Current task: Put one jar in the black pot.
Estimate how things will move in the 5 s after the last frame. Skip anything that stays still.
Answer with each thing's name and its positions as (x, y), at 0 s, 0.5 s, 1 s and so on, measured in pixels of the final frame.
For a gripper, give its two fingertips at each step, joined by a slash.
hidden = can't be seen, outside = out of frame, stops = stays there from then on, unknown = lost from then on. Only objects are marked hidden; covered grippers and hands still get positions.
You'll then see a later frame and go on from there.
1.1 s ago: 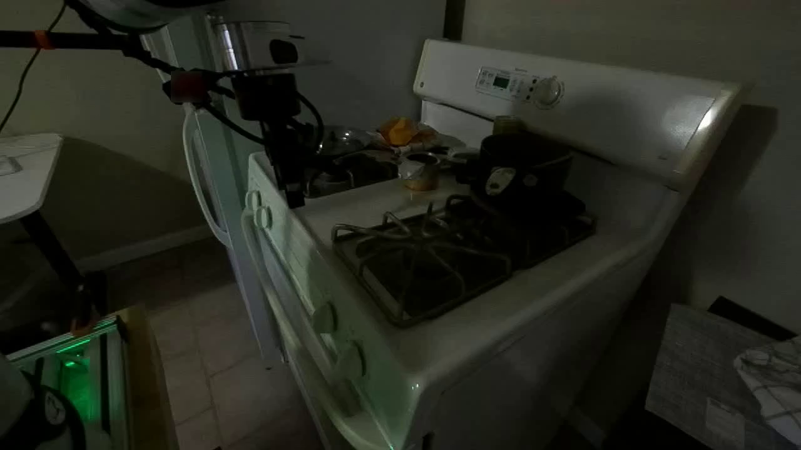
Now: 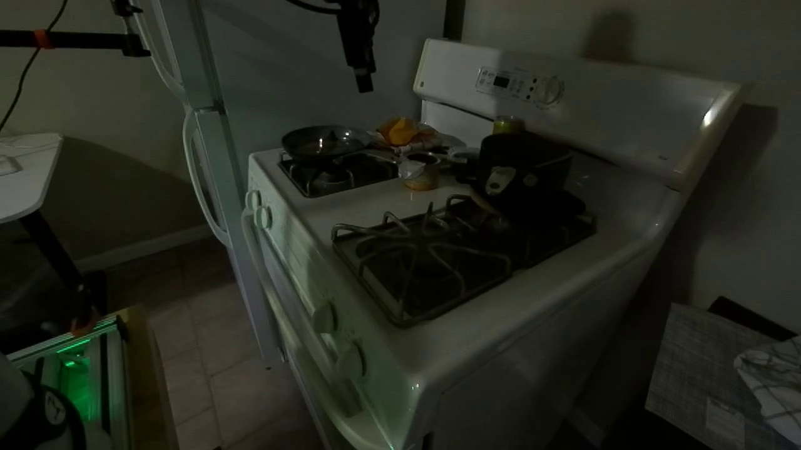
small dark spice jar: (456, 167) (456, 167) (456, 167) (456, 167) (456, 167) (456, 167) (456, 167) (456, 167) (456, 167) (459, 167) (449, 144)
gripper: (369, 91)/(372, 74) (395, 86)/(398, 68) (394, 85)/(397, 67) (432, 106)/(430, 90) (446, 130)/(443, 115) (446, 135)/(446, 121) (446, 159)/(444, 145) (447, 166)/(445, 154) (445, 172)/(443, 160) (448, 167)/(447, 159) (430, 145)/(429, 137)

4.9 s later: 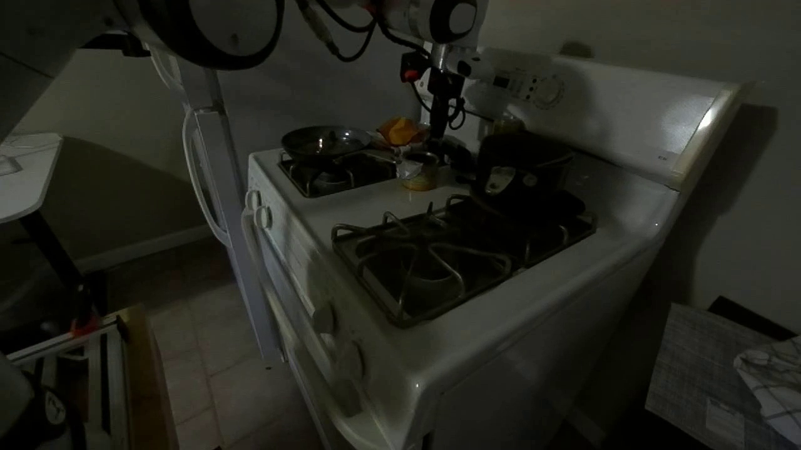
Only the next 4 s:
small dark spice jar: (449, 149) (450, 114) (485, 91) (514, 109) (515, 116) (513, 115) (515, 120) (517, 136) (517, 156)
gripper: (433, 150)/(432, 141) (431, 116)/(430, 107) (465, 88)/(466, 76) (494, 119)/(496, 107) (503, 126)/(494, 115) (496, 131)/(484, 119) (516, 130)/(496, 121) (519, 157)/(499, 148) (517, 174)/(497, 165)

